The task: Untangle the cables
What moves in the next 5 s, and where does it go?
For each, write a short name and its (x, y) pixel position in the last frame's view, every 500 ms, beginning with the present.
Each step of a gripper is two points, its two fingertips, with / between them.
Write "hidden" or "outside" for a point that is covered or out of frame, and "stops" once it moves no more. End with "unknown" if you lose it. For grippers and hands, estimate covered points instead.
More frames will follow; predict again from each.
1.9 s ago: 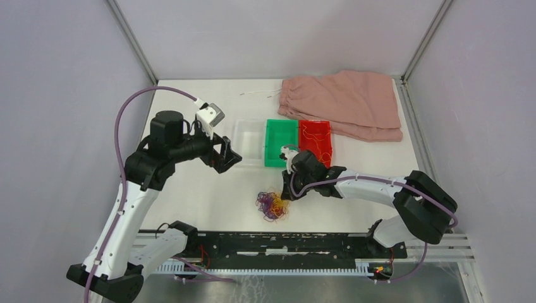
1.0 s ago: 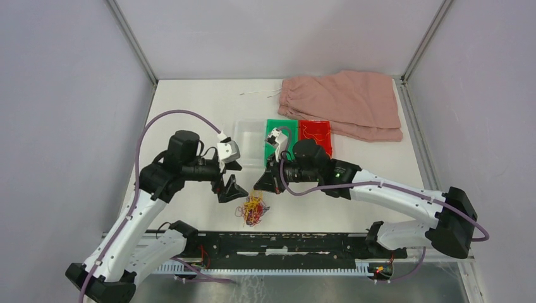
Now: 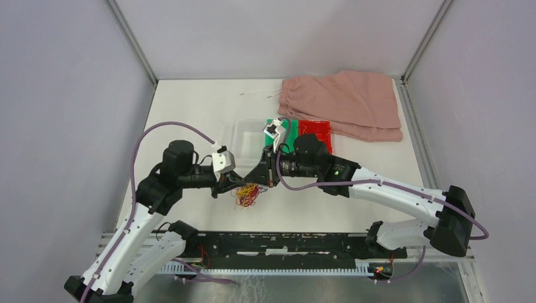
yellow cable: (245, 193) (240, 197) (252, 188) (245, 185) (242, 180) (241, 181) (239, 185) (237, 190) (234, 196) (235, 201) (241, 197)
yellow cable: (245, 194) (240, 199) (252, 190) (245, 187) (241, 183) (241, 184) (239, 188) (237, 194) (235, 200) (235, 209) (242, 205)
red and purple cable tangle: (249, 196) (241, 203) (257, 194) (247, 192) (244, 187) (243, 187) (240, 191) (236, 196) (232, 202) (234, 211) (245, 207)
robot's left gripper: (245, 182)/(246, 183) (247, 181)/(247, 181) (249, 172)/(249, 172) (249, 168)/(249, 168) (246, 163)/(246, 163) (245, 163)/(245, 163) (245, 165)/(245, 165) (246, 169)/(246, 169) (245, 177)/(245, 177) (245, 170)/(245, 170) (246, 165)/(246, 165)
robot's right gripper: (244, 179)/(244, 179) (245, 179)/(249, 175) (261, 183)/(268, 177) (250, 185)/(258, 176) (247, 175)/(257, 165) (240, 172)/(250, 162) (245, 161)/(253, 156) (236, 162)/(245, 156) (225, 178)/(234, 169) (233, 193)/(239, 185) (232, 186)/(240, 178)

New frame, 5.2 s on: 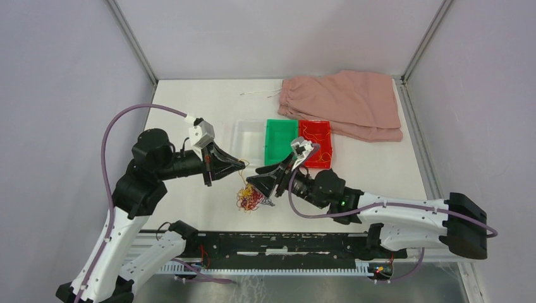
yellow cable: (245, 190) (242, 187) (243, 186) (244, 187) (241, 186) (235, 177) (240, 166) (245, 155) (249, 166) (245, 167) (280, 159)
yellow cable: (247, 198) (243, 194) (243, 193) (245, 193) (242, 194) (234, 190) (242, 204) (250, 217) stops
red and purple cable tangle: (252, 199) (242, 194) (244, 195) (246, 196) (246, 196) (242, 191) (245, 200) (248, 208) stops
robot's left gripper: (245, 165)/(245, 165) (246, 164)/(246, 164) (247, 164)/(247, 164) (247, 164)/(247, 164) (247, 159)/(247, 159) (248, 147)/(248, 147) (243, 122)/(243, 122) (235, 122)/(235, 122) (245, 149)/(245, 149) (245, 155)/(245, 155) (239, 145)/(245, 165)
robot's right gripper: (247, 179)/(255, 170) (240, 177)/(249, 168) (243, 171)/(251, 162) (241, 169)/(248, 160) (221, 167)/(229, 160) (225, 170)/(235, 164) (238, 177)/(248, 171) (250, 175)/(262, 167) (263, 170)/(276, 150) (237, 183)/(243, 162) (255, 152)/(255, 152)

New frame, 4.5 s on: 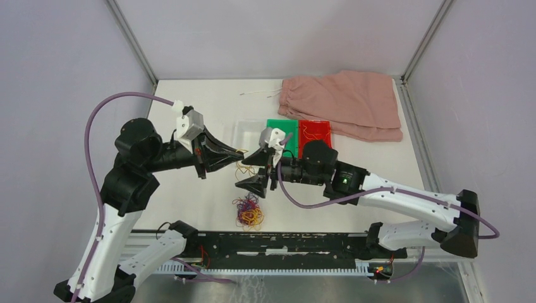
yellow cable: (245, 167) (283, 159) (313, 151) stops
yellow cable: (250, 218) (250, 218) (250, 218) (250, 218) (250, 218) (250, 218) (250, 218) (262, 210) (254, 205) (245, 200) (241, 193)
robot's left gripper: (245, 155)/(245, 155) (239, 144)/(245, 166) (230, 143)/(243, 168) (230, 145)/(243, 170) (231, 151)/(243, 175) (228, 165)/(238, 189) (225, 163)/(235, 188) (228, 168)/(236, 195) (237, 175)/(240, 200) (237, 189)/(237, 189) (239, 184)/(239, 184)
robot's right gripper: (236, 182)/(242, 161) (258, 150)/(258, 150) (313, 134)/(313, 134) (308, 133)/(321, 131) (295, 136)/(308, 132) (256, 222)/(264, 210) (257, 217)/(258, 216) (263, 200)/(263, 200) (240, 187)/(240, 187) (237, 183)/(238, 181) (256, 190)/(267, 174)

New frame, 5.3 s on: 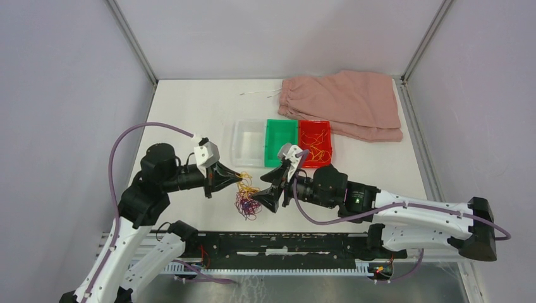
yellow cable: (246, 187) (247, 181) (253, 174) (256, 169) (244, 178) (251, 171) (279, 154) (313, 137) (308, 143) (311, 145) (314, 147)
red and purple cable tangle: (247, 205) (244, 201) (256, 201) (267, 200) stops
robot's left gripper: (242, 177)/(242, 177) (242, 177)/(242, 177) (241, 177)/(241, 177) (237, 169)/(243, 192) (240, 179)/(241, 180) (238, 179)/(238, 179) (237, 174)/(239, 183) (234, 166)/(241, 191) stops
robot's right gripper: (251, 195)/(260, 178) (244, 182)/(250, 172) (260, 171)/(260, 171) (259, 160)/(259, 160) (252, 168)/(252, 168) (284, 143)/(284, 143) (312, 131)/(312, 131) (325, 114)/(325, 114) (327, 105)/(327, 105) (328, 110)/(328, 110) (324, 132)/(325, 131)

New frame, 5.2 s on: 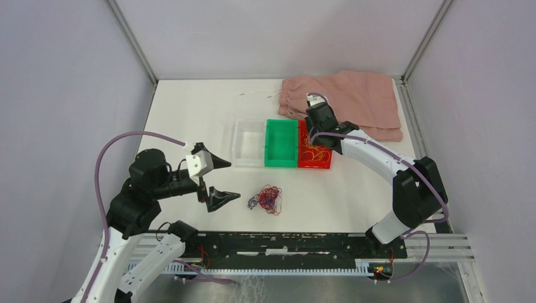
robot's right gripper: (315, 138)/(325, 136) (314, 130)/(326, 128) (314, 140)/(319, 140) (304, 130)/(318, 128) (284, 193)/(294, 187) (275, 201)/(282, 197) (279, 186)/(279, 186) (275, 209)/(281, 204) (281, 200)/(281, 200) (276, 202)/(282, 196) (276, 204)/(278, 203)

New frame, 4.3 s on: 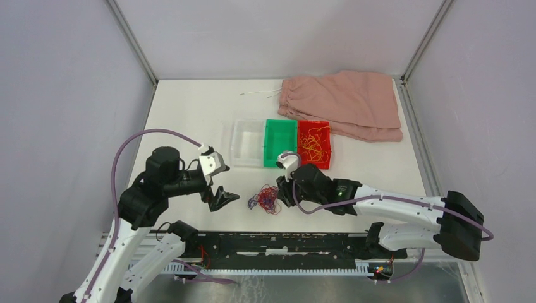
red and purple cable tangle: (267, 200) (267, 200) (267, 200) (266, 200) (257, 199) (249, 210) (248, 203) (260, 200) (252, 202) (250, 197) (245, 179)
robot's left gripper: (230, 170)/(239, 195) (230, 170)/(239, 196) (230, 170)/(239, 196) (231, 173)/(240, 198) (239, 165)/(248, 189) (245, 189)/(246, 197) (246, 183)/(248, 201) (244, 184)/(245, 190) (245, 182)/(247, 195) (244, 178)/(244, 178) (228, 148)/(228, 148)
robot's right gripper: (277, 195)/(282, 191) (276, 206)/(282, 201) (276, 199)/(276, 199) (277, 187)/(277, 187) (257, 177)/(257, 177) (252, 188)/(252, 188) (253, 187)/(253, 187) (252, 186)/(252, 186) (250, 186)/(250, 186) (249, 186)/(249, 186) (273, 202)/(278, 193)

